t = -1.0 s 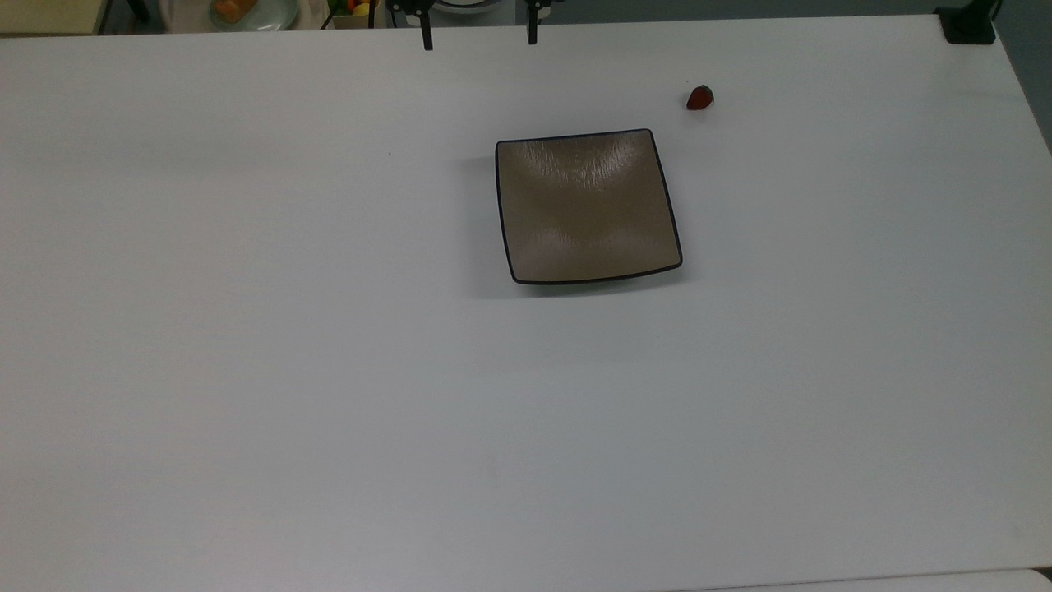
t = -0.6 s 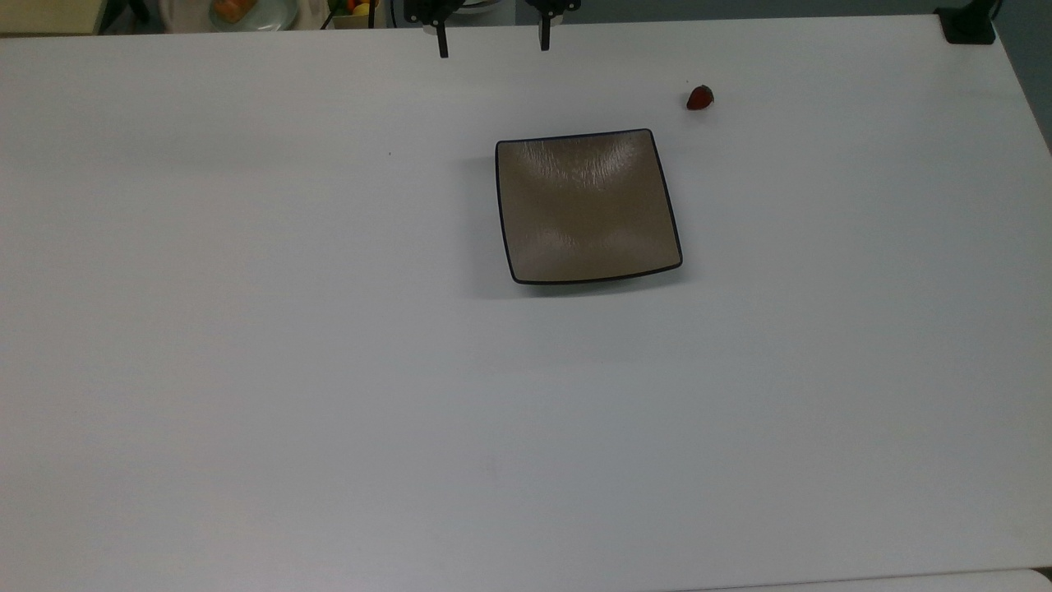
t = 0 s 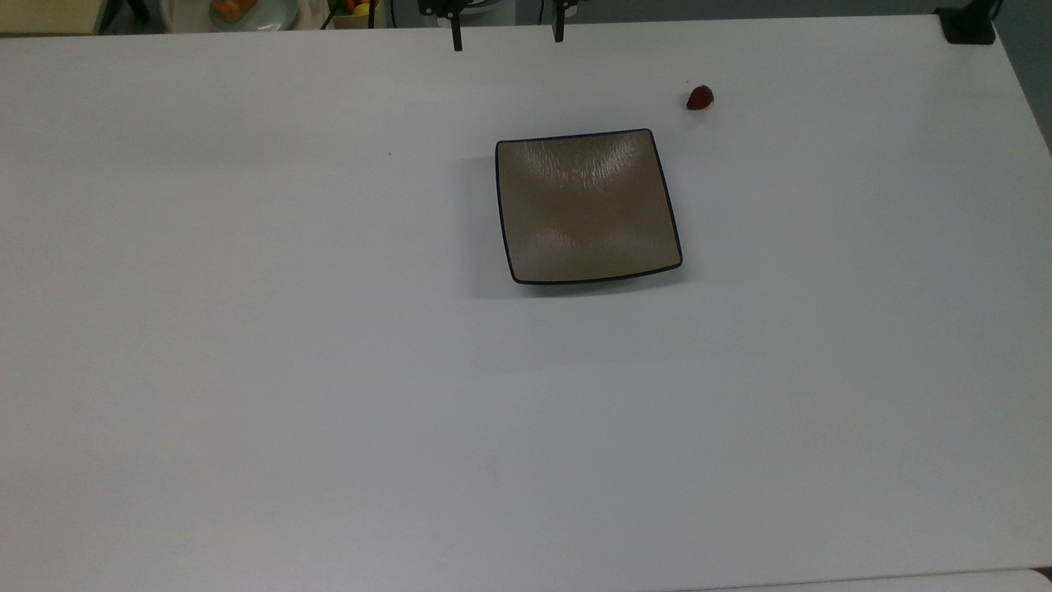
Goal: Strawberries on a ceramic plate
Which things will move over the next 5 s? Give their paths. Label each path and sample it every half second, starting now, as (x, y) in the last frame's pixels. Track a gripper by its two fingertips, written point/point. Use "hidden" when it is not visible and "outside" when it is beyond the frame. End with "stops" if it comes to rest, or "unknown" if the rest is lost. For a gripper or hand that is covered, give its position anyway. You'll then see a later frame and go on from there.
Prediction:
small red strawberry: (700, 99) (700, 99) (700, 99) (700, 99) (700, 99) (700, 99) (700, 99) (700, 99) (703, 97) (706, 88) (691, 48)
gripper: (465, 46)/(553, 38) (506, 41)/(590, 28) (593, 16)/outside (628, 13)/outside (646, 49)/(694, 16) (665, 89)/(713, 59) (683, 104)/(730, 73) (688, 108)/(729, 81) (696, 106)/(715, 94) (697, 102)/(716, 89) (680, 48)/(705, 37)

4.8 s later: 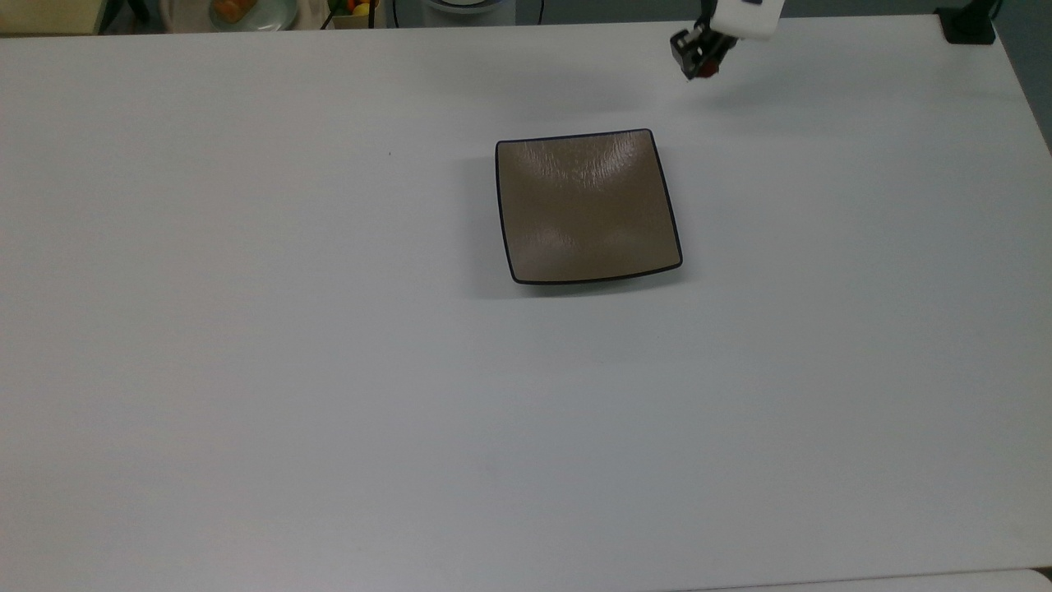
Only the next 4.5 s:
small red strawberry: (705, 66) (671, 31) (598, 58) (598, 134) (598, 194) (595, 216) (589, 224) stops
gripper: (692, 74)/(713, 62) (651, 39)/(679, 30) (579, 61)/(611, 55) (580, 131)/(611, 125) (587, 197)/(617, 193) (584, 217)/(612, 213) (575, 219)/(619, 212) (567, 191)/(637, 180) (497, 63)/(580, 58) (411, 14)/(498, 17)

